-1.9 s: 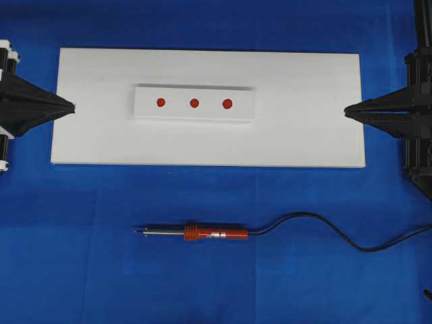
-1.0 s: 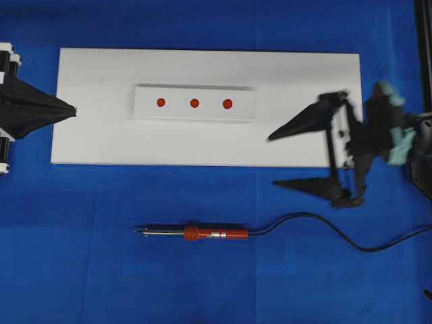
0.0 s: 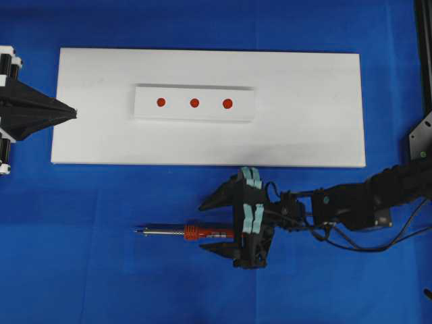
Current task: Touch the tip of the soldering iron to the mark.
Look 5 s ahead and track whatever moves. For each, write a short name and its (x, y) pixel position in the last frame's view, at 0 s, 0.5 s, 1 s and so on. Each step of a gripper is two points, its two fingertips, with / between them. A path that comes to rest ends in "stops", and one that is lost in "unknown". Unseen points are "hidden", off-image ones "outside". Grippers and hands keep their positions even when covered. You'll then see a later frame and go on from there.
red-handled soldering iron: (196, 234) (201, 230) (206, 227) (211, 224) (212, 184) (214, 95) (222, 83) (227, 80) (228, 82) (221, 88) (209, 98)
robot's right gripper: (200, 248)/(204, 207) (202, 236)/(203, 229) (204, 237)/(204, 231) (222, 230)/(221, 223) (223, 193)/(222, 187) (223, 101)/(224, 95) (225, 83)/(225, 77) (238, 86)/(239, 80) (238, 86)/(239, 80) (232, 98)/(232, 92) (222, 101)/(222, 96)

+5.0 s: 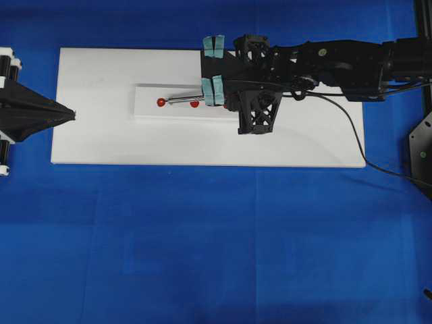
red-handled soldering iron: (209, 98) (209, 98) (209, 99) (209, 99) (213, 92) (211, 75) (225, 73) (249, 76) (259, 82) (250, 92) (243, 99)
robot's right gripper: (222, 101)/(222, 96) (222, 102)/(222, 97) (223, 103)/(223, 97) (223, 103)/(223, 97) (222, 96)/(223, 91) (222, 76)/(222, 69) (242, 79)/(243, 73) (273, 85)/(274, 79) (272, 84)/(273, 78) (263, 95)/(263, 89) (258, 105)/(259, 99)

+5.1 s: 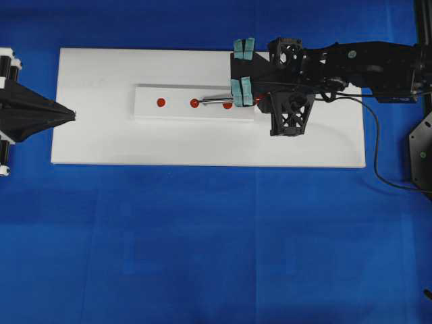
red-handled soldering iron: (242, 100) (242, 100) (241, 102) (244, 90) (246, 78) (252, 69) (274, 72) (291, 74) (295, 78) (293, 82) (283, 91)
robot's right gripper: (258, 104)/(258, 99) (257, 105)/(258, 99) (257, 106)/(258, 101) (257, 107)/(258, 101) (255, 92)/(256, 86) (258, 75)/(259, 69) (273, 76)/(274, 69) (308, 81)/(309, 75) (308, 81)/(309, 75) (305, 84)/(306, 77) (293, 98)/(293, 92)

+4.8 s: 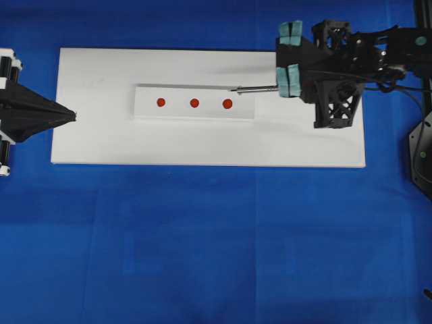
red-handled soldering iron: (286, 88) (279, 96) (273, 101) (273, 101) (273, 101) (273, 101) (278, 92) (288, 73) (290, 93) (291, 152) (270, 184)
robot's right gripper: (297, 94)/(298, 88) (291, 103)/(292, 98) (291, 106)/(291, 101) (290, 106)/(291, 101) (291, 106)/(291, 101) (291, 106)/(291, 101) (292, 102)/(293, 97) (301, 74)/(302, 68) (300, 87)/(301, 81) (302, 165)/(303, 159) (305, 190)/(306, 183)

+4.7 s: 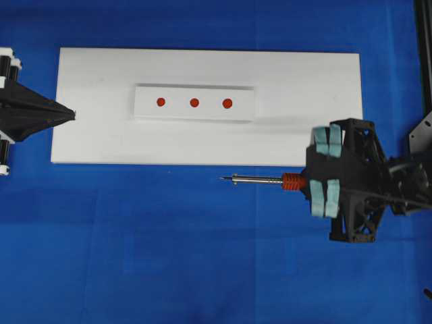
red-handled soldering iron: (293, 182) (254, 186) (214, 190) (191, 198) (191, 212) (191, 220) stops
robot's right gripper: (306, 186)/(307, 180) (287, 195)/(288, 188) (214, 196)/(215, 189) (204, 199)/(205, 193) (203, 213)/(204, 207) (198, 227)/(199, 221) (198, 234)/(200, 213) (197, 241)/(201, 200) (207, 222)/(213, 176) (199, 119)/(211, 77) (240, 97)/(255, 52)

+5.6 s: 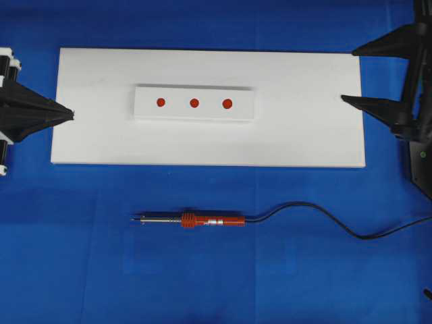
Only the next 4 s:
robot's right gripper: (343, 101)/(357, 54) (354, 118)/(364, 78) (353, 119)/(362, 79) (353, 122)/(361, 81) (353, 124)/(361, 83) (353, 124)/(361, 83) (353, 125)/(360, 83) (353, 125)/(360, 84) (353, 129)/(359, 88)

